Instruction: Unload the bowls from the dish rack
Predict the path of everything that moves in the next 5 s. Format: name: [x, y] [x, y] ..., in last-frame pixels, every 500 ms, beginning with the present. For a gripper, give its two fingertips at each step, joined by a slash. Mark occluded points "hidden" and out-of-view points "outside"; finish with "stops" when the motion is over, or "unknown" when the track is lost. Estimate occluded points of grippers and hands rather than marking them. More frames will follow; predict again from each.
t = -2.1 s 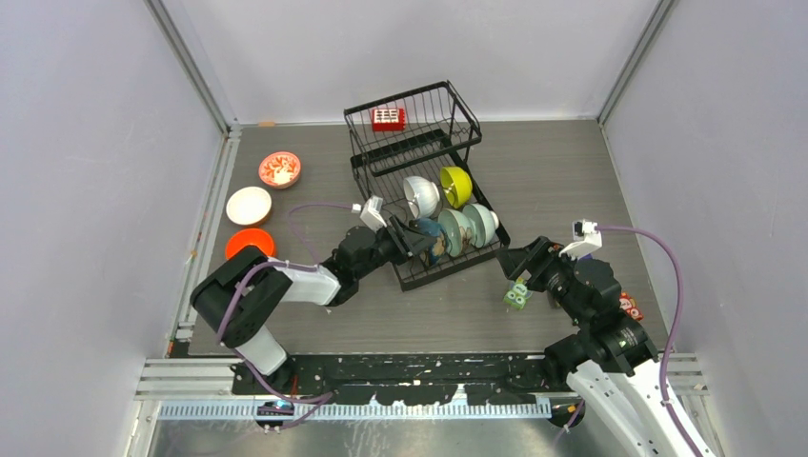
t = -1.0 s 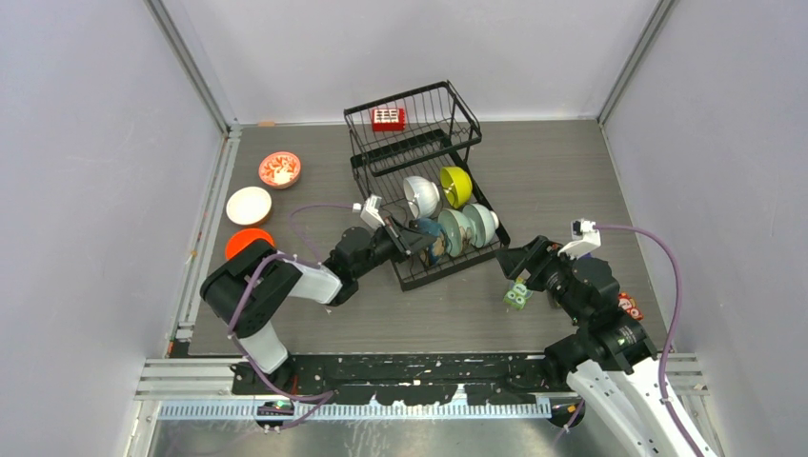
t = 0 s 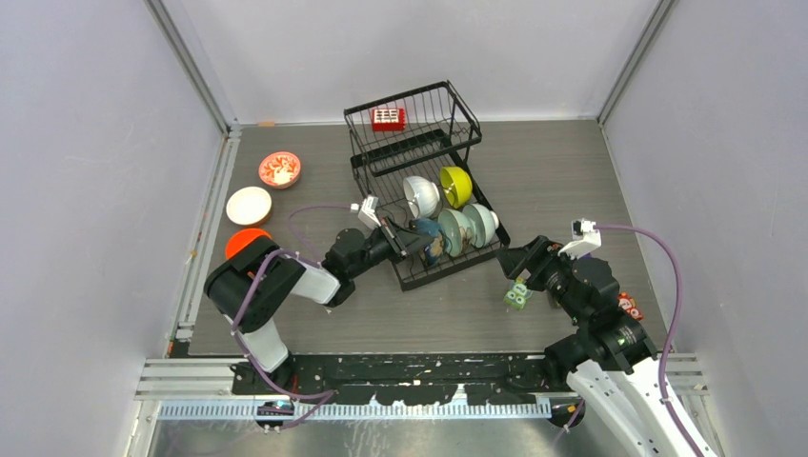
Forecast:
dark blue bowl with tan interior: [431, 240] [430, 240] [429, 240] [429, 236] [430, 223] [431, 217] [434, 242] [407, 302] [399, 318] stops
robot's left gripper: [430, 237]/[431, 236] [430, 238]/[431, 237] [429, 237]/[430, 236] [429, 237]/[430, 236] [430, 220]/[431, 220] [429, 214]/[429, 214] [436, 254]/[437, 256] [402, 352]/[403, 356] [398, 348]/[398, 352] [392, 354]/[392, 358] [391, 356]/[390, 359]
robot's right gripper: [497, 251]/[520, 257] [497, 251]/[521, 257] [497, 251]/[521, 257] [497, 251]/[521, 257] [497, 251]/[521, 257] [498, 251]/[521, 258] [503, 235]/[528, 237] [471, 241]/[498, 238] [443, 295]/[468, 280] [420, 299]/[438, 287] [416, 307]/[427, 299]

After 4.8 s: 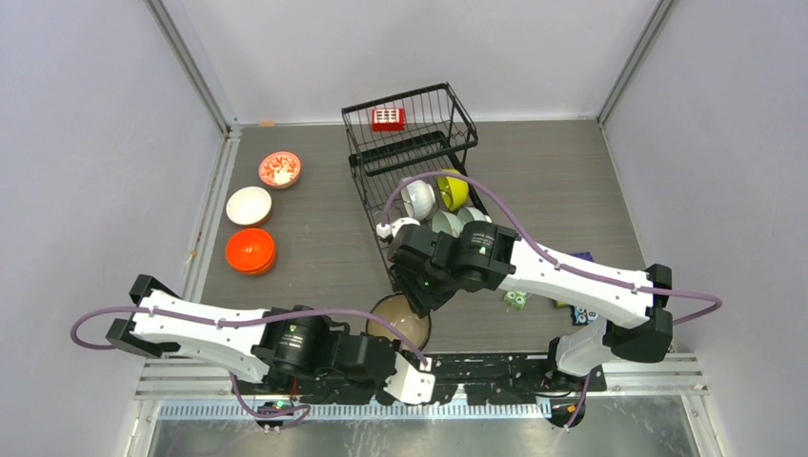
dark blue bowl with tan interior: [399, 323] [398, 323] [400, 325] [415, 318] [483, 255] [541, 188] [574, 172] [574, 166] stops
robot's left gripper: [392, 356]/[392, 359] [391, 356]/[390, 360] [393, 357]/[392, 361] [395, 307]/[401, 359] [384, 287]/[411, 330] [354, 279]/[392, 301] [365, 286]/[403, 308] [378, 292]/[415, 314] [386, 299]/[422, 320] stops
robot's right gripper: [415, 308]/[428, 298] [420, 311]/[430, 303] [421, 310]/[421, 309] [439, 300]/[440, 299] [516, 249]/[518, 249] [566, 204]/[567, 205] [591, 193]/[591, 194] [589, 176]/[590, 177] stops

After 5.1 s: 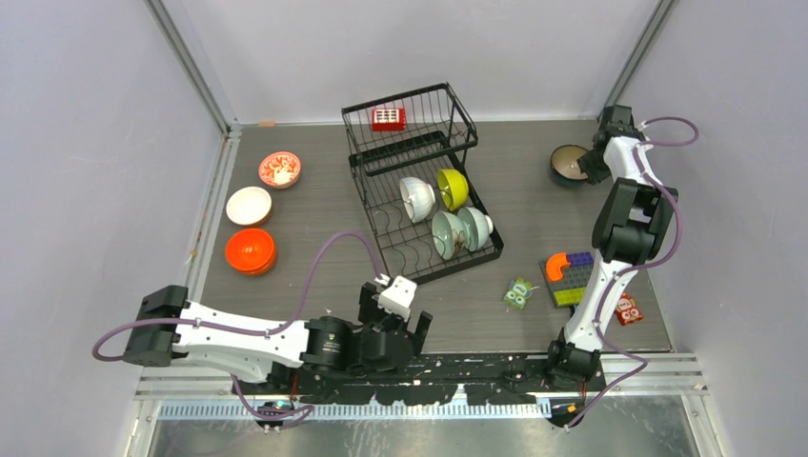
robot's left gripper: [389, 302]/[426, 322] [385, 303]/[423, 323] [377, 288]/[417, 306] [371, 262]/[412, 273] [419, 256]/[459, 262] [439, 244]/[468, 237] [442, 237]/[461, 230] [446, 235]/[459, 230] [451, 235]/[459, 231] [455, 236]/[460, 234] [458, 233]/[460, 232]
robot's right gripper: [583, 172]/[589, 181] [583, 165]/[596, 183] [543, 106]/[575, 132] [528, 181]/[558, 206] [511, 229]/[539, 247] [508, 242]/[535, 259] [506, 247]/[534, 262] stops

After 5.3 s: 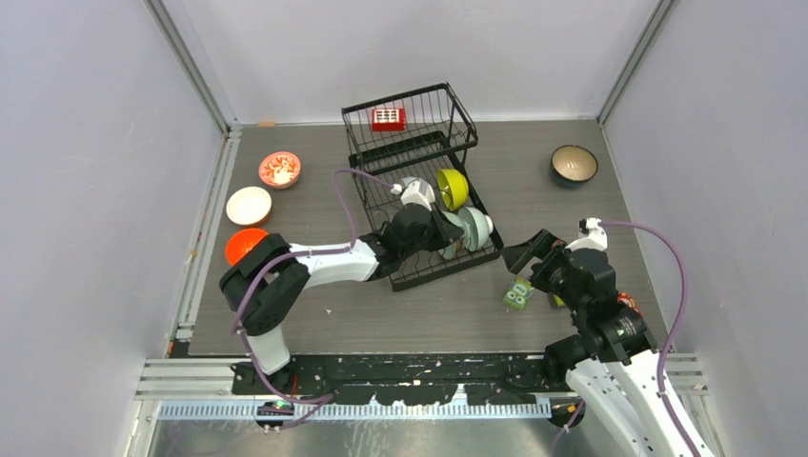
pale green bowl: [448, 235] [448, 235] [448, 235] [448, 233] [448, 232] [449, 225] [450, 217] [450, 218] [445, 227] [409, 267] [391, 281]
robot's left gripper: [459, 232]/[461, 231] [459, 232]/[461, 232] [456, 233]/[458, 233] [453, 231]/[455, 231] [452, 230]/[453, 230] [452, 225]/[453, 225] [448, 214]/[449, 214] [451, 218]/[451, 218] [441, 231]/[442, 232] [406, 286]/[407, 289] [386, 303]/[386, 307]
robot's right gripper: [503, 250]/[532, 265] [503, 251]/[532, 265] [505, 250]/[534, 265] [506, 249]/[535, 264] [506, 249]/[536, 264] [506, 249]/[536, 264] [506, 250]/[535, 264] [504, 251]/[533, 265] [497, 236]/[525, 246] [490, 220]/[513, 222] [455, 246]/[488, 240]

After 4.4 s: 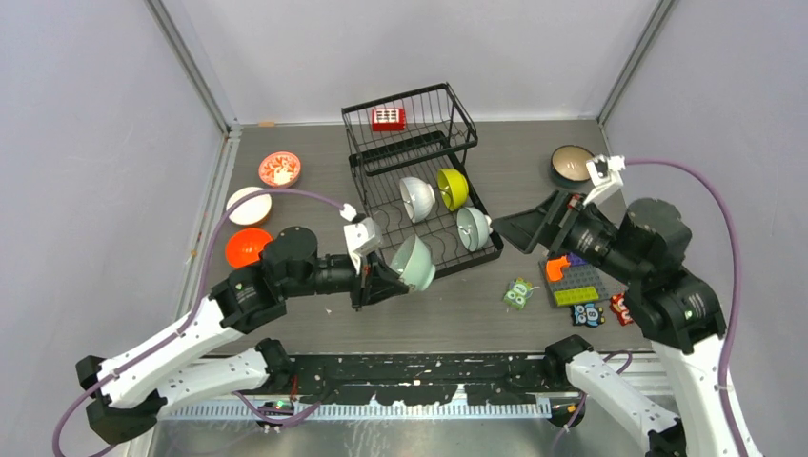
pale green bowl: [413, 264] [391, 280] [388, 286] [387, 291] [385, 294] [384, 296] [384, 296] [385, 297] [399, 292] [423, 274] [432, 263]
robot's left gripper: [408, 285]/[409, 288] [385, 303]/[386, 307] [385, 313]/[385, 316] [382, 318]/[382, 322] [379, 322]/[378, 325] [379, 322]/[378, 325] [379, 322]/[378, 325] [378, 319]/[377, 326] [383, 281]/[384, 328] [382, 265]/[411, 305] [386, 265]/[423, 265]
robot's right gripper: [492, 221]/[515, 222] [457, 243]/[490, 238] [423, 262]/[456, 250] [410, 266]/[433, 255] [408, 280]/[424, 270] [404, 284]/[418, 276] [403, 284]/[410, 279] [404, 284]/[407, 282] [416, 284]/[420, 282] [454, 260]/[458, 258] [455, 257]/[459, 257]

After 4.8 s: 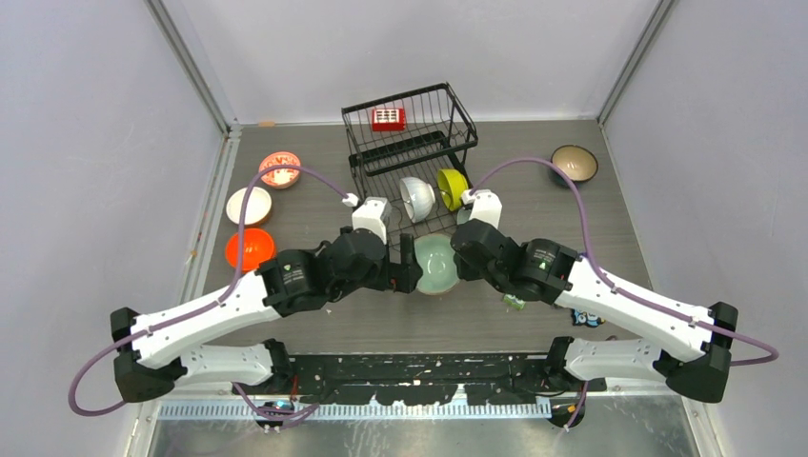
pale green bowl: [433, 264] [431, 263] [428, 262] [426, 264] [421, 269] [420, 270] [422, 269] [440, 262] [458, 255] [488, 234] [533, 196]
robot's left gripper: [381, 264]/[421, 270] [389, 261]/[409, 258] [398, 261]/[404, 260] [398, 265]/[400, 265] [397, 269]/[398, 269] [395, 270]/[397, 270] [395, 270]/[396, 270] [390, 271]/[400, 269] [373, 264]/[412, 260] [319, 260]/[357, 263] [315, 275]/[353, 279]
robot's right gripper: [457, 258]/[461, 257] [454, 257]/[458, 257] [451, 258]/[455, 258] [443, 256]/[462, 255] [439, 257]/[458, 253] [440, 263]/[453, 261] [442, 266]/[450, 264] [444, 265]/[447, 265] [459, 267]/[463, 266] [520, 227]/[523, 227] [568, 208]/[571, 210]

